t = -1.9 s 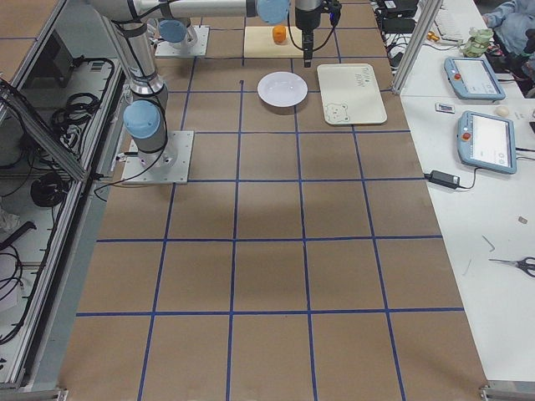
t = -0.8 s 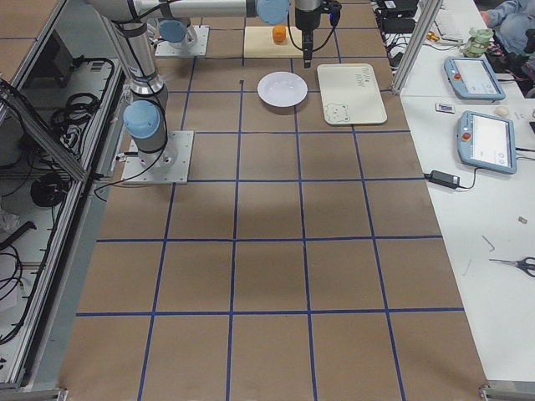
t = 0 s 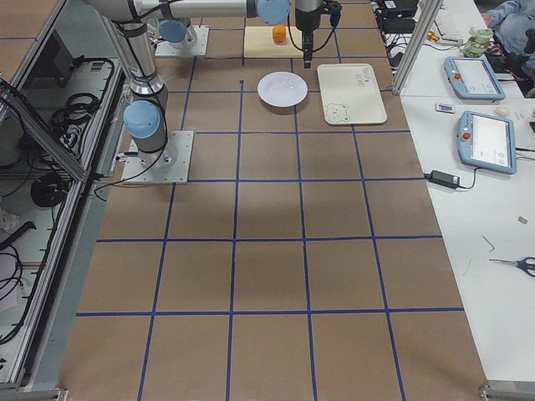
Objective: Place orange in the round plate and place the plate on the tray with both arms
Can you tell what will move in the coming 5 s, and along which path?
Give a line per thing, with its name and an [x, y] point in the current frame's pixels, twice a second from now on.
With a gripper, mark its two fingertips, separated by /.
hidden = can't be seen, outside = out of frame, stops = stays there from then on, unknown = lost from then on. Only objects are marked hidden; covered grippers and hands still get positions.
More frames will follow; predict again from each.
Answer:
robot's left gripper: outside outside outside outside outside outside/[282, 3] [279, 12]/[280, 21] [278, 21]/[280, 29] [277, 25]/[279, 33] [276, 29]/[279, 36] [281, 29]/[284, 36]

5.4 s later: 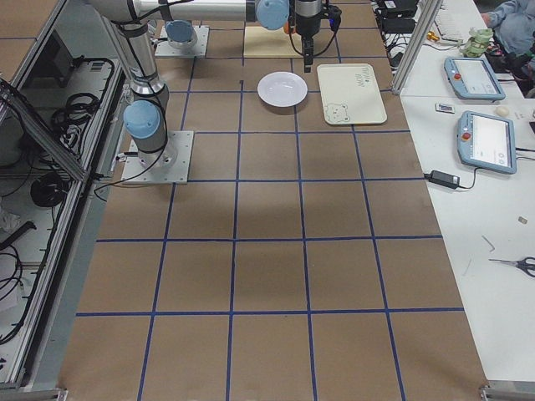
orange: [288, 27] [297, 36] [298, 52] [294, 72] [289, 90] [278, 91] [281, 93] [283, 94] [283, 94] hidden hidden
robot's left gripper: [288, 25]/[291, 31] [297, 29]/[303, 35] [293, 58]/[298, 64] [286, 78]/[290, 85] [286, 76]/[291, 84] [295, 58]/[299, 66] [300, 31]/[304, 38] [301, 11]/[306, 18] [298, 3]/[303, 11] [296, 2]/[300, 10] outside/[298, 7]
robot's right gripper: [306, 56]/[307, 72] [306, 56]/[307, 72] [306, 56]/[307, 72] [306, 56]/[307, 72] [306, 57]/[306, 74] [303, 65]/[303, 84] [295, 82]/[294, 101] [292, 93]/[290, 112] [291, 96]/[289, 114] [289, 100]/[289, 118] [285, 99]/[284, 117]

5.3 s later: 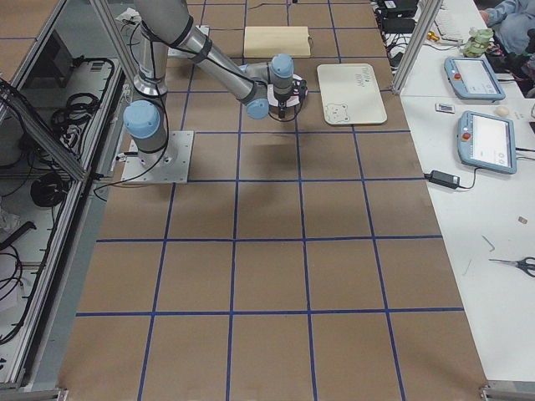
white round plate: [283, 89] [283, 89] [283, 89] [285, 87] [287, 84] [295, 77] [309, 68] [322, 71] [335, 76] [348, 81] [351, 83]
robot's right gripper: [284, 97]/[282, 115] [283, 94]/[281, 111] [284, 96]/[282, 112] [283, 101]/[282, 108] [286, 99]/[285, 102] [293, 93]/[293, 95] [313, 82]/[313, 83] [347, 85]/[347, 87] [355, 90]/[354, 91] [354, 91]/[353, 96] [359, 82]/[357, 101]

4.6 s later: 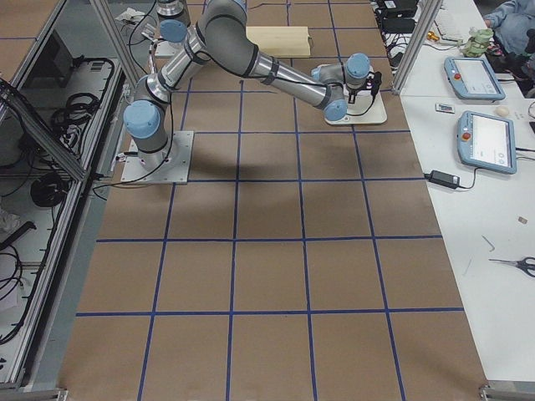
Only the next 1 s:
robot's right gripper: [355, 89]/[353, 97] [358, 82]/[357, 101] [333, 57]/[334, 75]

